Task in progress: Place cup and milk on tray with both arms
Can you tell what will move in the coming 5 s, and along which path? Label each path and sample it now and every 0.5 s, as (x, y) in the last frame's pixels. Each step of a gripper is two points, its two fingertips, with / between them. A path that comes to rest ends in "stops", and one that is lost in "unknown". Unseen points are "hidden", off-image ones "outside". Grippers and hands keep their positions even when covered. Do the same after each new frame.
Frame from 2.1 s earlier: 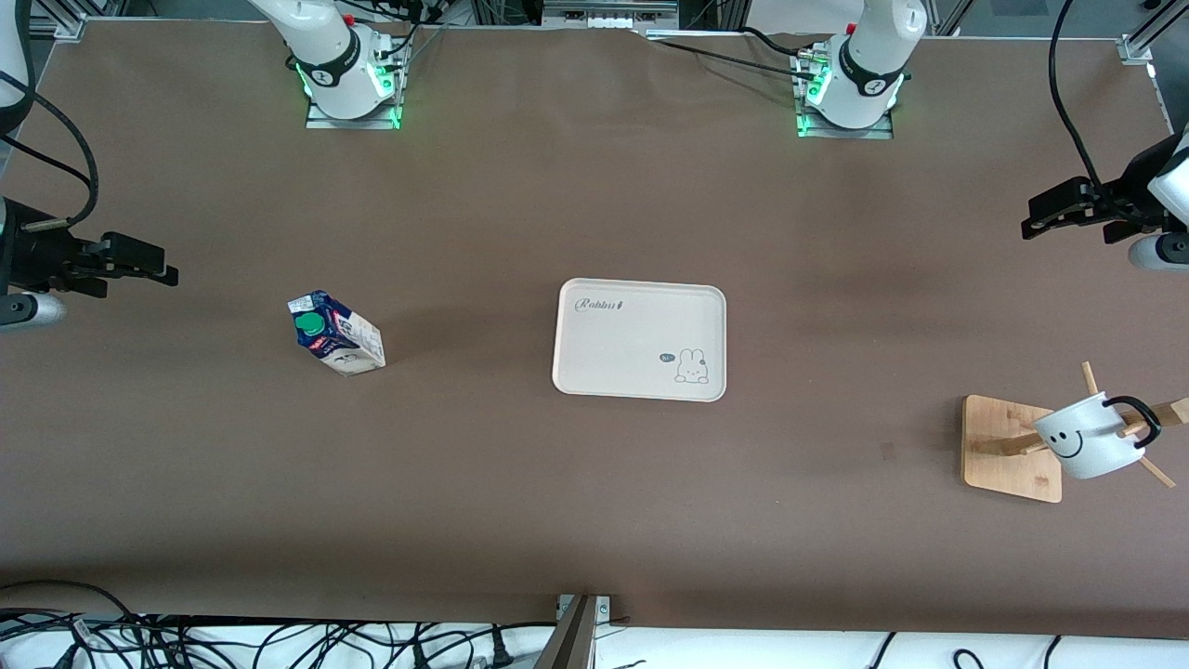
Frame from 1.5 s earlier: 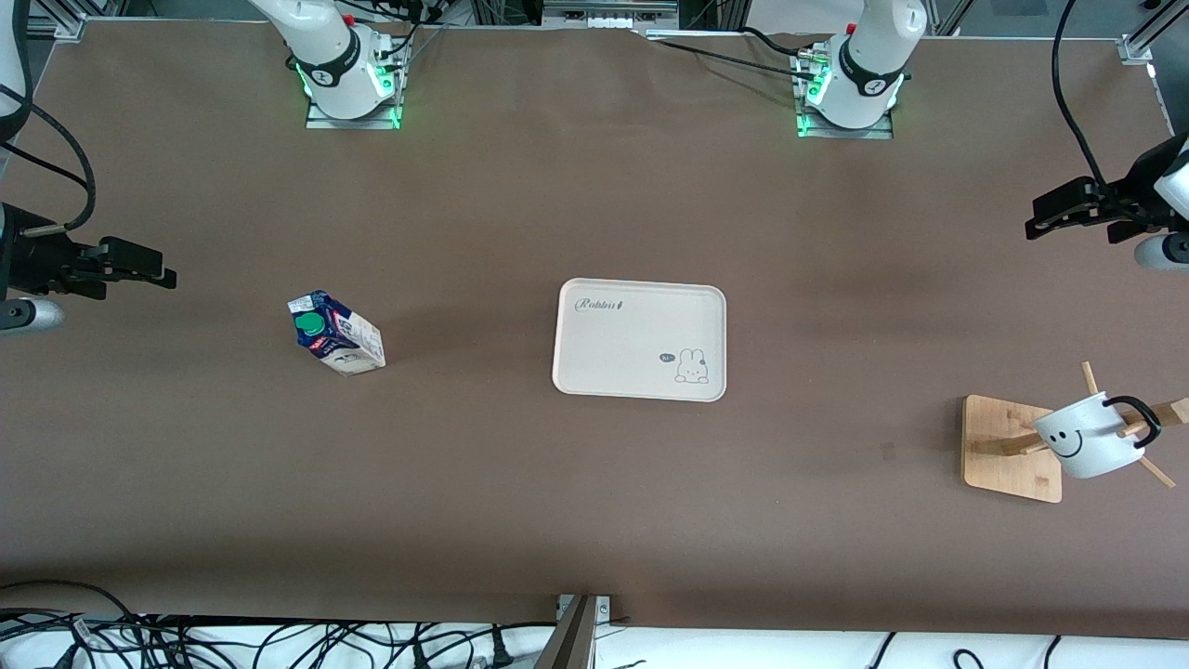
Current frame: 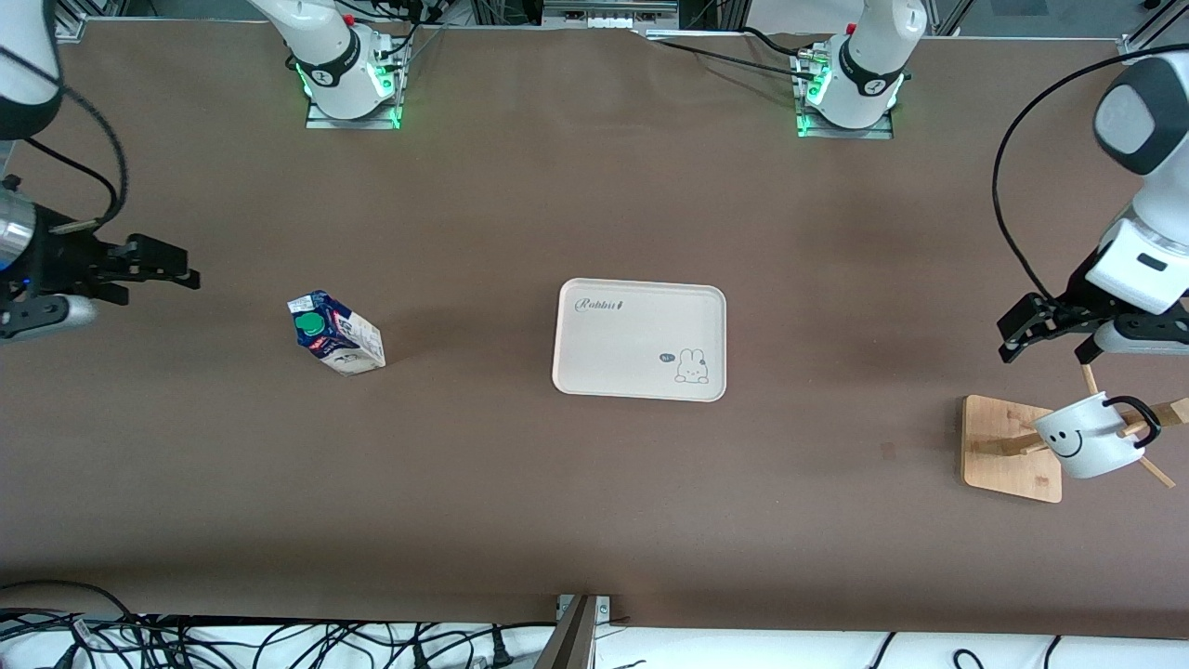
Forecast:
robot's left gripper: (1003, 360)/(1073, 361) (978, 377)/(1042, 376) (980, 366)/(1043, 363) (972, 370)/(1028, 363) (974, 383)/(1026, 374) (983, 401)/(1037, 392) (984, 414)/(1037, 404) (1009, 427)/(1067, 417) (1018, 432)/(1080, 423) (1023, 433)/(1086, 424) (1052, 436)/(1114, 424)
robot's right gripper: (131, 296)/(196, 282) (155, 301)/(221, 283) (206, 329)/(264, 313) (259, 358)/(315, 340) (277, 355)/(332, 340) (281, 345)/(334, 331) (287, 344)/(332, 332) (294, 343)/(326, 334) (293, 343)/(325, 335) (287, 343)/(319, 335) (299, 341)/(323, 335)

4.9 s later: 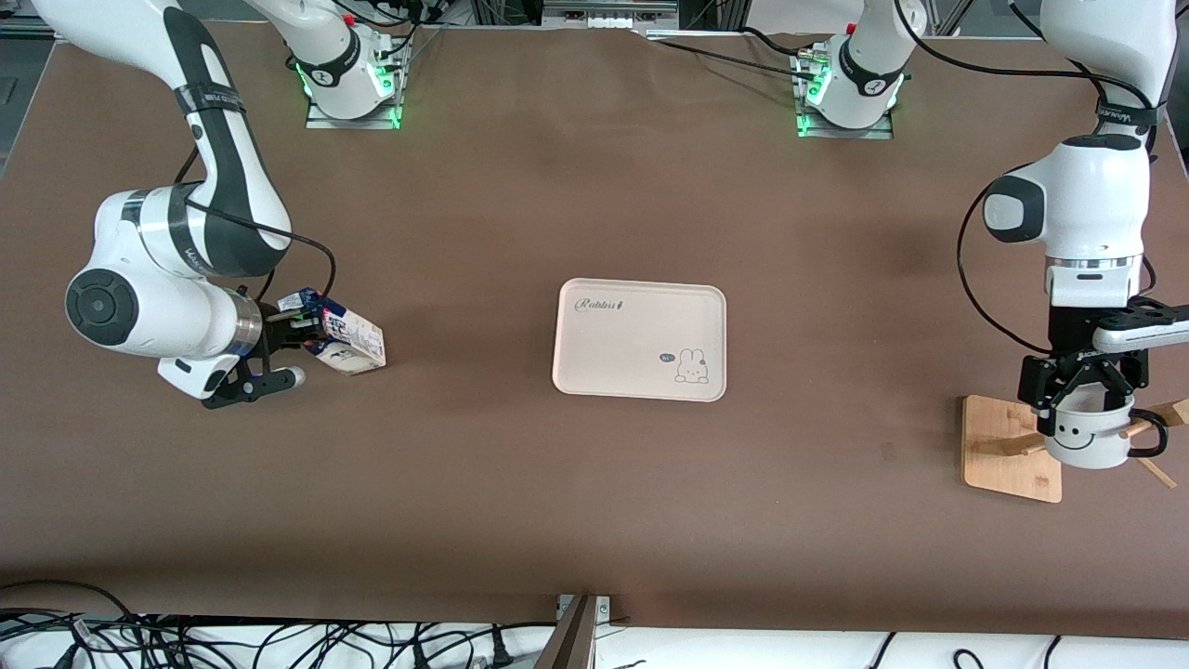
blue and white milk carton: (336, 333) (358, 327) (439, 307) (561, 294) (575, 309) (583, 322) stops
white smiley cup with black handle: (1094, 429) (1098, 435) (1112, 439) (1095, 444) (1024, 438) (950, 425) (874, 390) (800, 356) (758, 351) (759, 344) (743, 338)
robot's left gripper: (1049, 436)/(1111, 424) (1058, 438)/(1111, 428) (1070, 440)/(1084, 439) (1050, 442)/(1055, 441) (1021, 442)/(1027, 442) (898, 411)/(904, 412) (837, 369)/(842, 370) (777, 336)/(781, 337) (735, 329)/(739, 330) (721, 327)/(725, 329) (701, 321)/(705, 322)
robot's right gripper: (296, 341)/(321, 335) (320, 333)/(342, 329) (401, 306)/(423, 304) (535, 282)/(556, 284) (565, 301)/(586, 303) (567, 309)/(591, 312) (542, 316)/(599, 323) (467, 329)/(529, 337) (295, 323)/(363, 324) (219, 259)/(289, 255) (154, 252)/(224, 244)

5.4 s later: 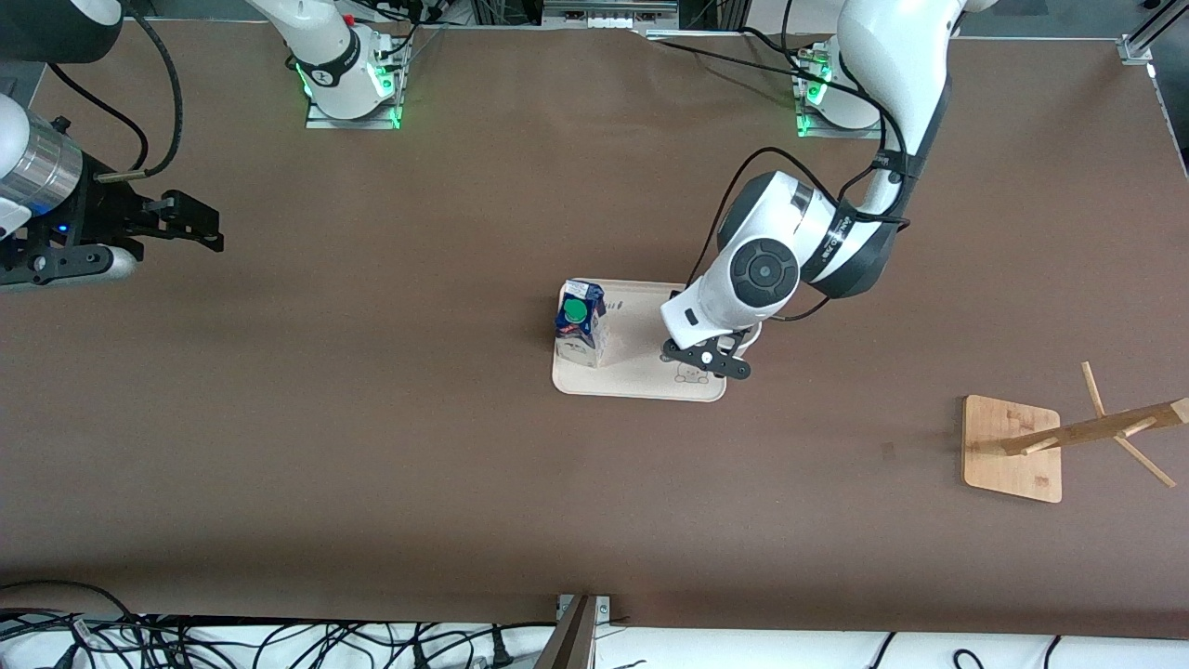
white smiley cup with black handle: (730, 333) (708, 327) (692, 325) stops
robot's left gripper: (696, 319)/(700, 320) (674, 310)/(678, 312) (657, 305)/(660, 306) (653, 308)/(657, 309) (656, 310)/(660, 311) (654, 314)/(661, 316) (639, 316)/(679, 328) (674, 305)/(727, 319) (771, 319)/(831, 326) (926, 300)/(1000, 307) (1019, 285)/(1095, 286)
robot's right gripper: (144, 253)/(217, 245) (135, 255)/(210, 247) (133, 259)/(207, 251) (132, 263)/(207, 256) (134, 270)/(209, 262) (136, 271)/(211, 263) (137, 271)/(211, 263) (137, 271)/(211, 264) (136, 272)/(210, 264) (133, 273)/(208, 266) (129, 276)/(202, 271)

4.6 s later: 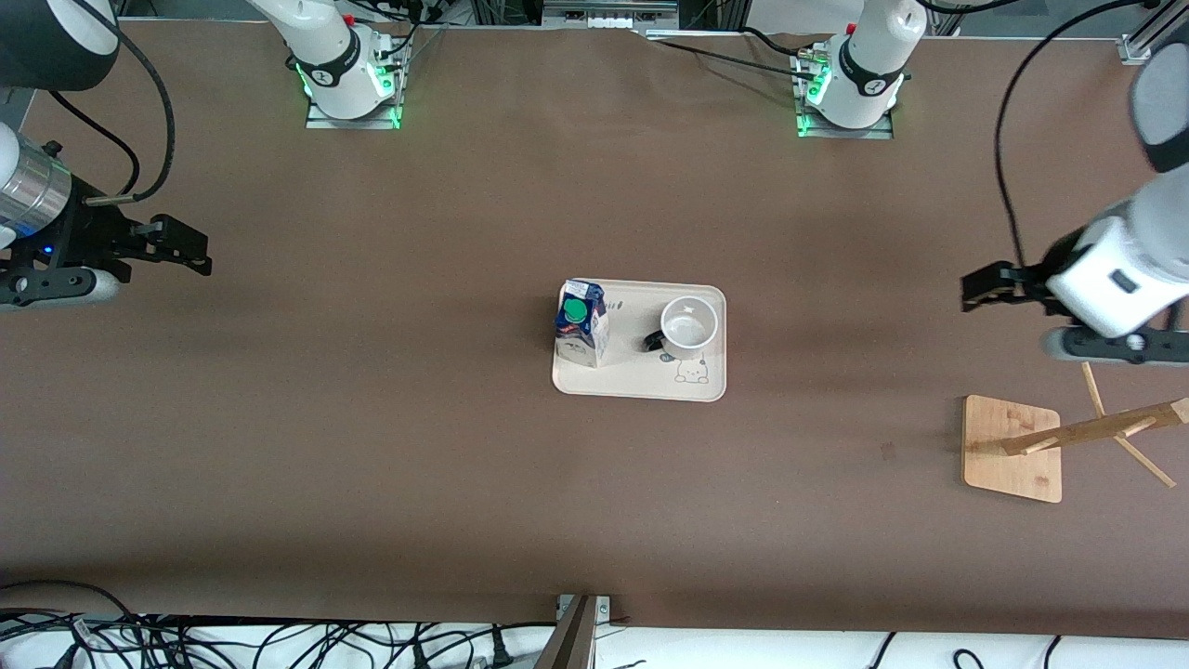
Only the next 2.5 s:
robot's left gripper: (966, 304)/(1042, 308) (1007, 280)/(1081, 281) stops
robot's right gripper: (131, 275)/(205, 268) (129, 276)/(202, 271) (129, 276)/(202, 271) (126, 276)/(199, 271) (125, 276)/(198, 271) (183, 312)/(247, 307)

